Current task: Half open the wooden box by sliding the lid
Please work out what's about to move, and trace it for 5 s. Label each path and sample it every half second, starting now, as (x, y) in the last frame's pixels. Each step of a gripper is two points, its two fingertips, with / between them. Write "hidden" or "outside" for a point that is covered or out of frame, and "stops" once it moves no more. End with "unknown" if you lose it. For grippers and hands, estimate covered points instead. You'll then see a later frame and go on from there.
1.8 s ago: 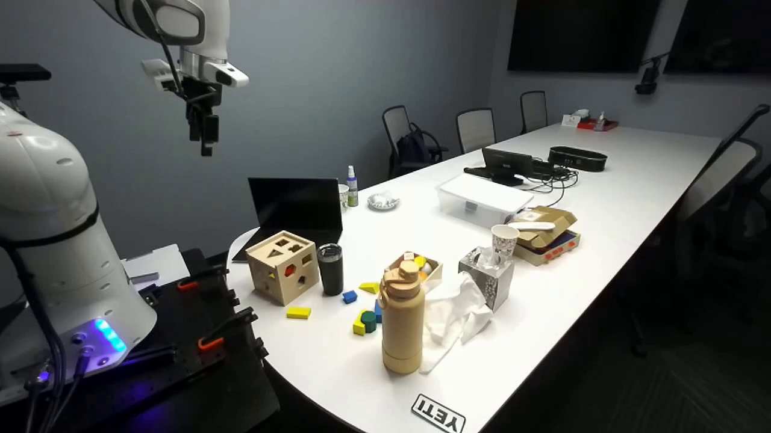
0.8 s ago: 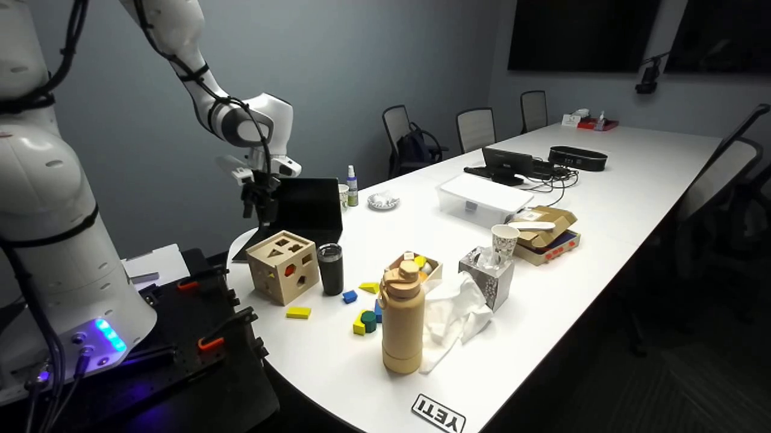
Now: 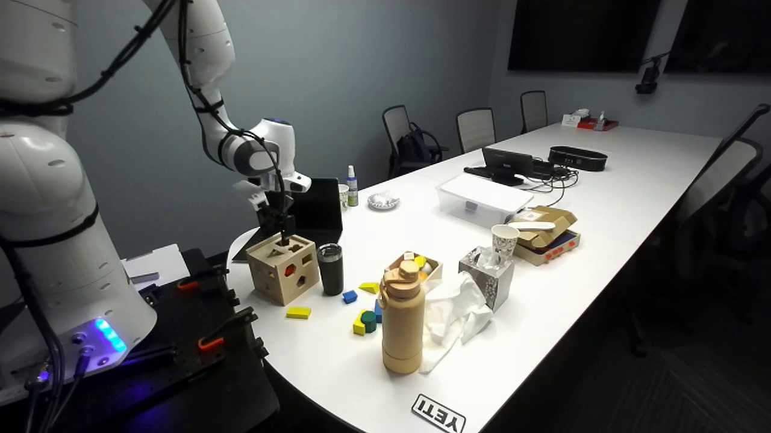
wooden lid with shape cutouts: (279, 248) (279, 248) (279, 248) (279, 248) (274, 251) (270, 253) (266, 256) (263, 260) (257, 264) stops
gripper: (286, 244)/(272, 232) (295, 248)/(281, 237) (295, 251)/(282, 241) (294, 251)/(280, 241) (283, 253)/(270, 244) (279, 256)/(265, 248) (277, 257)/(263, 250) (272, 262)/(257, 255) (265, 267)/(251, 260) (262, 268)/(248, 261) (259, 270)/(246, 264)

